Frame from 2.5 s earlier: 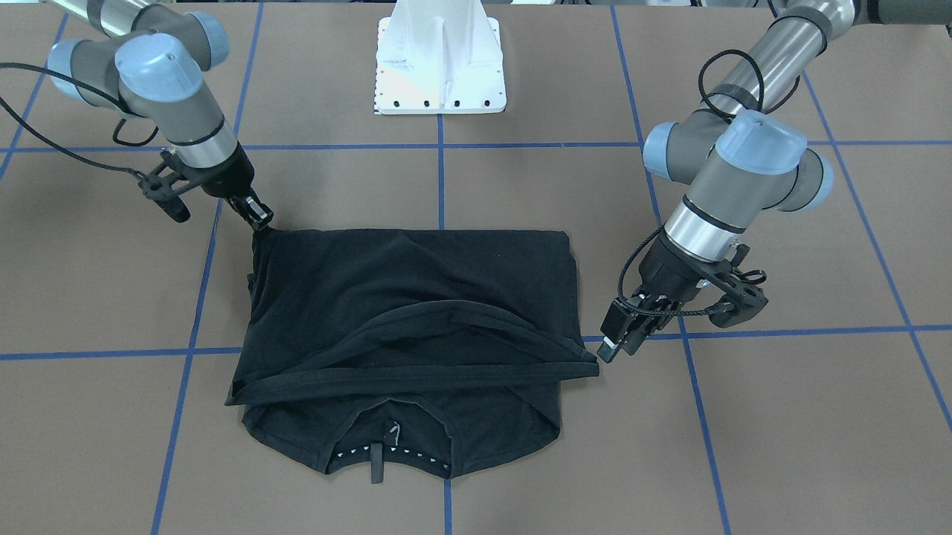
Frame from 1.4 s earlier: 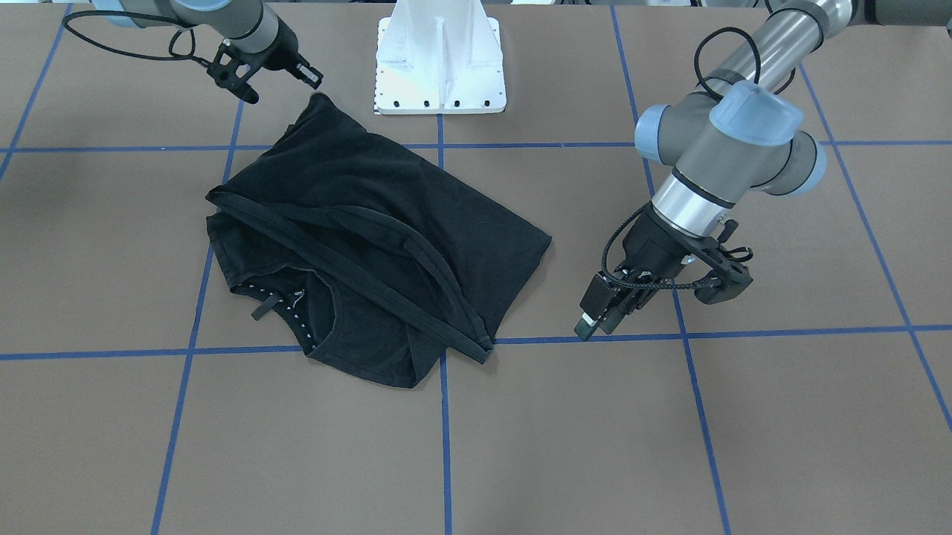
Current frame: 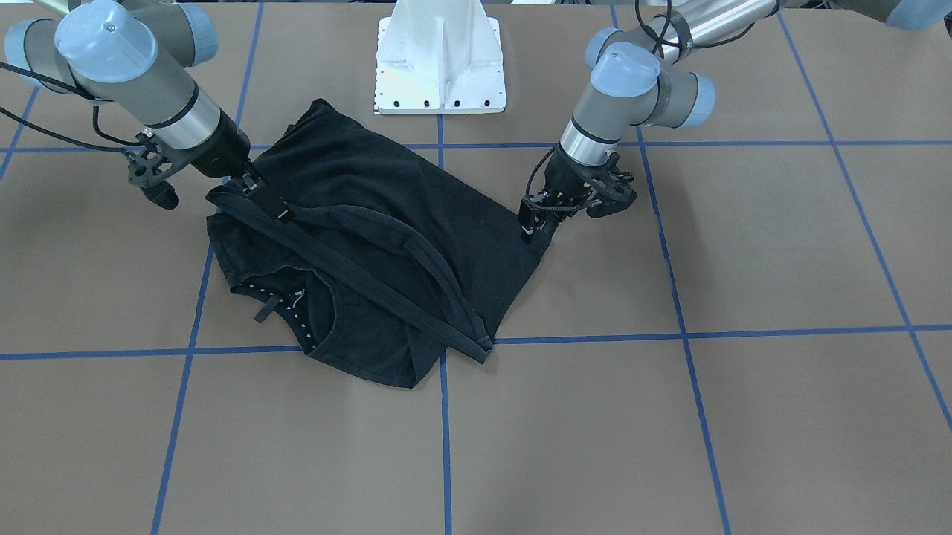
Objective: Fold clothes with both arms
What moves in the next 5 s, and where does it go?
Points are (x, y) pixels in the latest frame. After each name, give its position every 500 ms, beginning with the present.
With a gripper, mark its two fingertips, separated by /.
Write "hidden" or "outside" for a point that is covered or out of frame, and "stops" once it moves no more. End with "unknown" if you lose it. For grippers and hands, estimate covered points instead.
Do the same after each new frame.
black T-shirt: (373, 247) (373, 247) (373, 247) (373, 247) (373, 247) (373, 247) (386, 270) (402, 300) (418, 331) (422, 339) (422, 339)
robot's left gripper: (545, 236)/(525, 242) (548, 239)/(528, 245) (551, 237)/(531, 245) (553, 237)/(533, 245) (552, 239)/(536, 245) (540, 242)/(540, 242) (550, 261)/(550, 261) (559, 356)/(558, 356) (545, 443)/(545, 443) (561, 467)/(536, 478) (564, 433)/(527, 445)
robot's right gripper: (290, 220)/(263, 188) (285, 224)/(259, 193) (284, 226)/(258, 194) (284, 227)/(258, 195) (283, 227)/(257, 195) (283, 228)/(257, 196) (280, 231)/(254, 199) (276, 237)/(249, 206) (275, 239)/(248, 209) (296, 250)/(268, 222) (347, 246)/(311, 224)

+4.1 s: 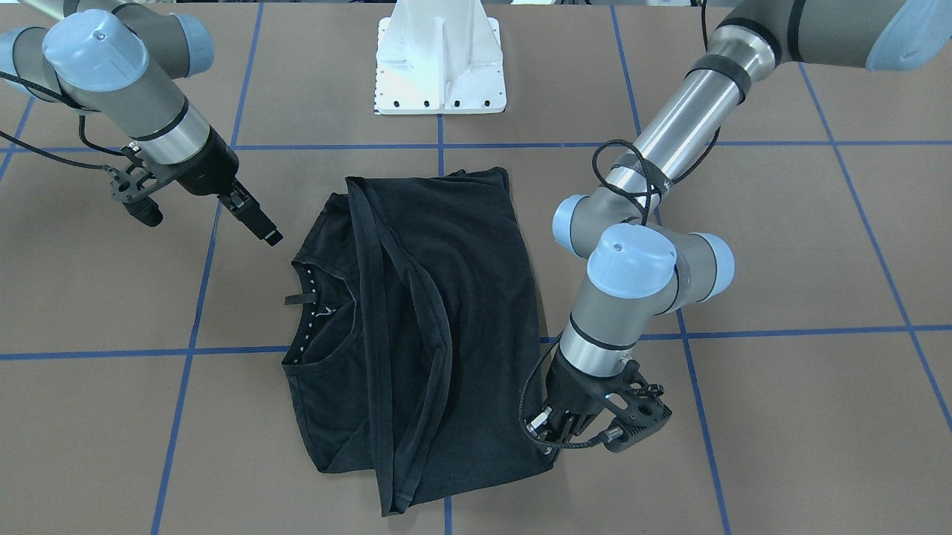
robot's left gripper: (545, 457)/(545, 457) (562, 466)/(531, 479) (574, 413)/(539, 423) (608, 372)/(576, 378) (614, 366)/(583, 372) stops
robot's right gripper: (277, 241)/(250, 211) (310, 252)/(280, 224) (357, 240)/(318, 223) (382, 215)/(340, 219) (382, 205)/(344, 215) (361, 204)/(346, 208) (348, 200)/(348, 200) (359, 194)/(346, 197) (374, 186)/(339, 196) (366, 190)/(355, 194) (352, 194)/(352, 194)

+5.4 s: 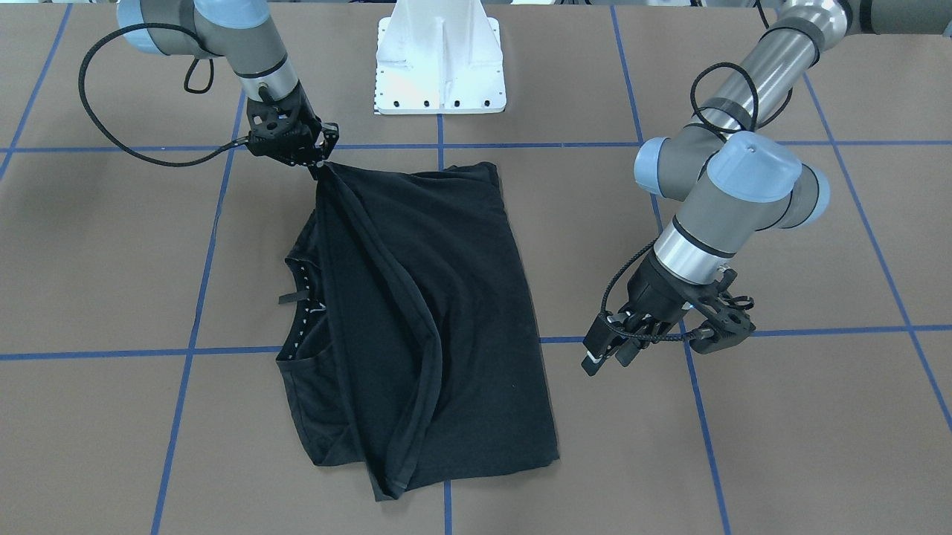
black T-shirt: (415, 328) (408, 316) (403, 308) stops
robot's left gripper: (619, 363)/(588, 371) (618, 361)/(587, 369) (624, 350)/(593, 356) (649, 298)/(620, 300) (666, 275)/(639, 276) (670, 273)/(642, 274) stops
robot's right gripper: (319, 177)/(319, 177) (318, 159)/(317, 159) (334, 155)/(307, 157) (379, 200)/(329, 202) (421, 262)/(373, 264) (429, 298)/(391, 300) (425, 303)/(392, 305) (414, 306)/(400, 307) (402, 309)/(402, 309) (352, 295)/(352, 295) (326, 299)/(326, 299)

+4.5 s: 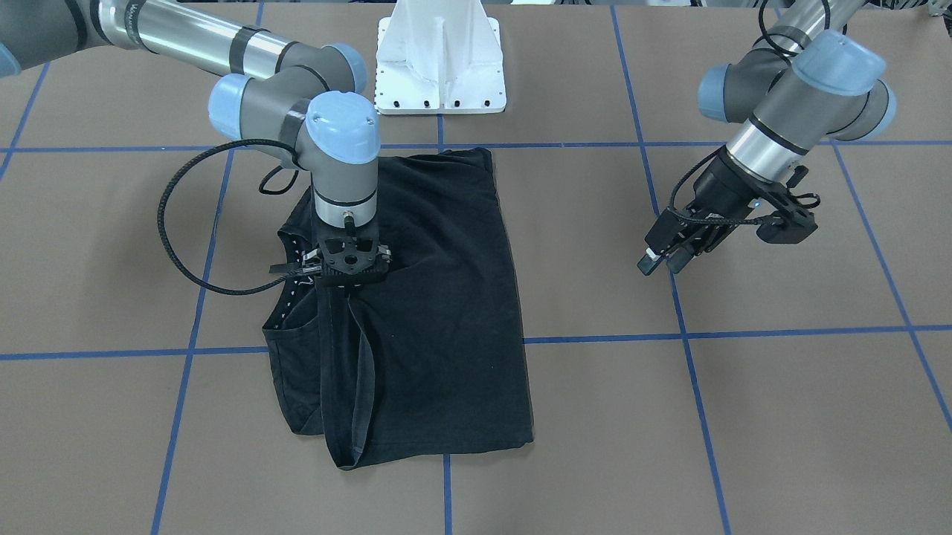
robot's right gripper: (348, 294)/(348, 294) (325, 299)/(324, 299) (310, 308)/(309, 308) (327, 303)/(294, 305) (355, 264)/(299, 266) (357, 247)/(320, 247) (361, 239)/(330, 239) (350, 237)/(345, 237) (334, 234)/(334, 234) (316, 240)/(316, 240) (311, 244)/(307, 244)

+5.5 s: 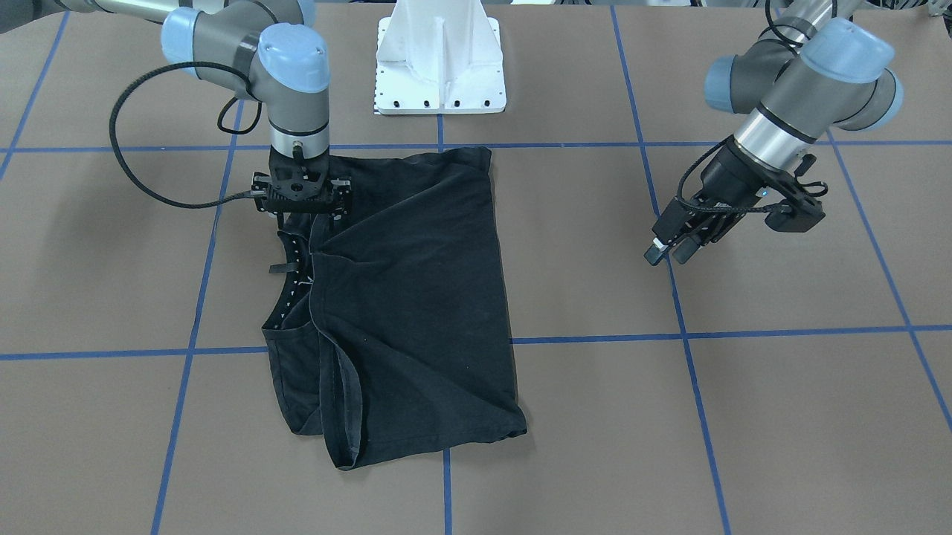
robot's left gripper: (676, 261)/(649, 262) (677, 254)/(651, 253) (678, 254)/(651, 252) (677, 249)/(650, 246) (677, 245)/(650, 241) (678, 242)/(651, 238) (678, 239)/(651, 235) (683, 232)/(655, 226) (686, 229)/(659, 224) stops
robot's right gripper: (328, 228)/(286, 227) (353, 212)/(307, 196) (365, 205)/(331, 182) (349, 190)/(320, 165) (334, 190)/(306, 163) (338, 194)/(312, 169) (337, 198)/(312, 173) (334, 203)/(310, 178) (332, 205)/(309, 182) (333, 203)/(312, 182) (330, 197)/(318, 185)

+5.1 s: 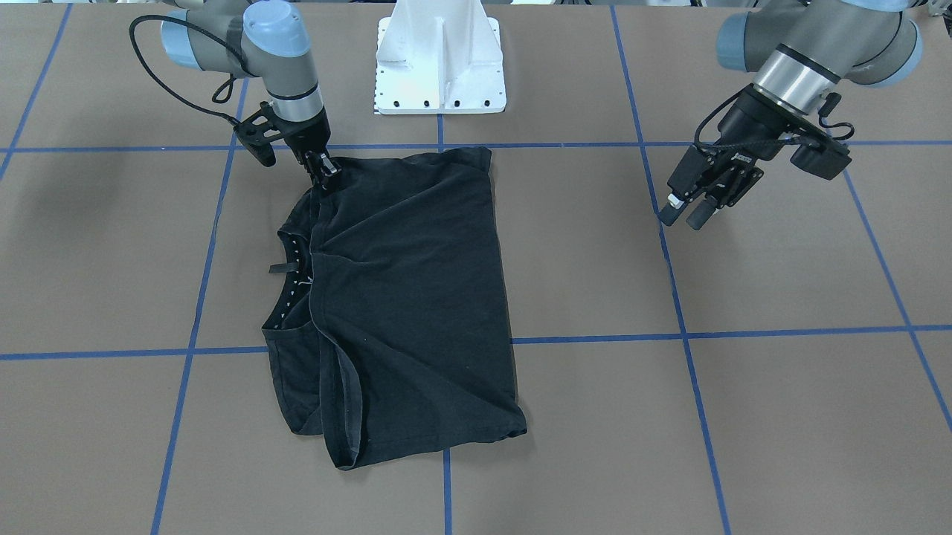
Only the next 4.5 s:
robot's left gripper: (690, 228)/(664, 223) (690, 227)/(664, 223) (689, 226)/(663, 222) (630, 200)/(611, 199) (558, 167)/(540, 170) (524, 155)/(505, 158) (500, 144)/(479, 148) (493, 148)/(472, 152) (488, 147)/(467, 151) (484, 147)/(468, 150)
robot's right gripper: (329, 196)/(319, 187) (326, 190)/(324, 189) (321, 177)/(320, 176) (324, 170)/(322, 168) stops

